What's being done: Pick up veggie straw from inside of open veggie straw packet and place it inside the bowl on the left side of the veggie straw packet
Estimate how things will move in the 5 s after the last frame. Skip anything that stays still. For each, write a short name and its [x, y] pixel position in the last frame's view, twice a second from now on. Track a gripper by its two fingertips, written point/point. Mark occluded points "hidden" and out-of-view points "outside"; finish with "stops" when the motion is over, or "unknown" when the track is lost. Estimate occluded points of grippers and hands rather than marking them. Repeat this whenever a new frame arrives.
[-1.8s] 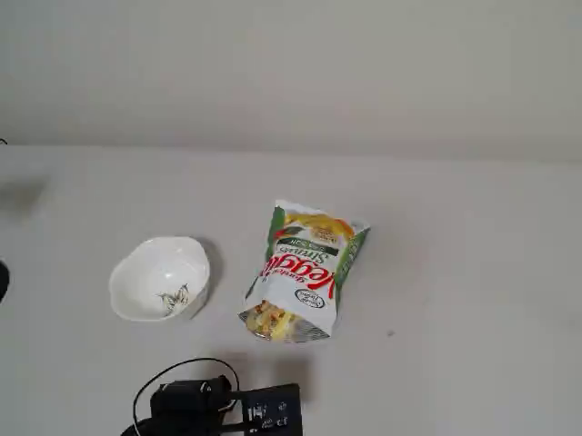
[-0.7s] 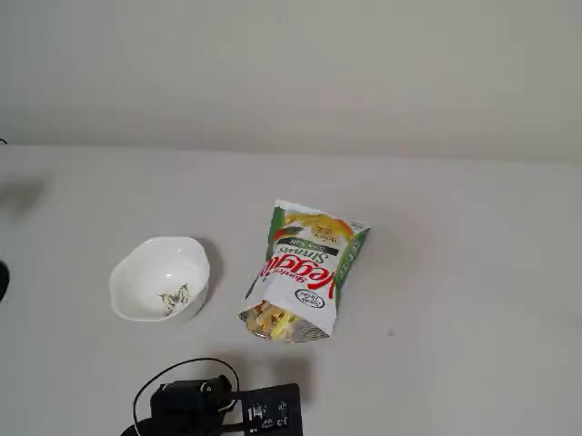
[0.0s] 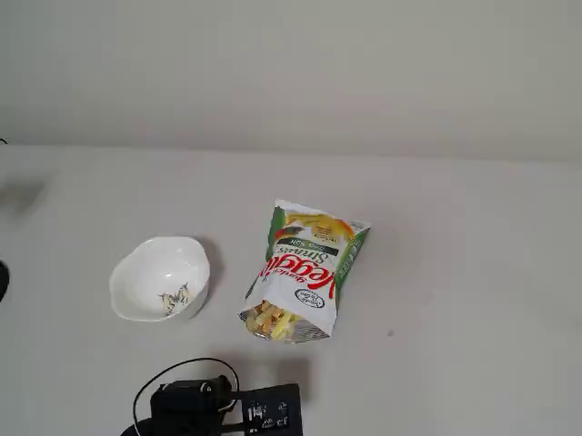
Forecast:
yellow veggie straw: [283, 323] [283, 323] [283, 323] [283, 323] [283, 323] hidden hidden [248, 336] [198, 304] [174, 292] [171, 292]
black robot gripper: outside outside [242, 417]/[235, 410] [269, 376]/[259, 363] [289, 345]/[274, 332] [292, 338]/[279, 328] [284, 341]/[275, 334] [247, 353]/[237, 344] [202, 309]/[191, 301] [176, 296]/[166, 286] [190, 349]/[182, 338]

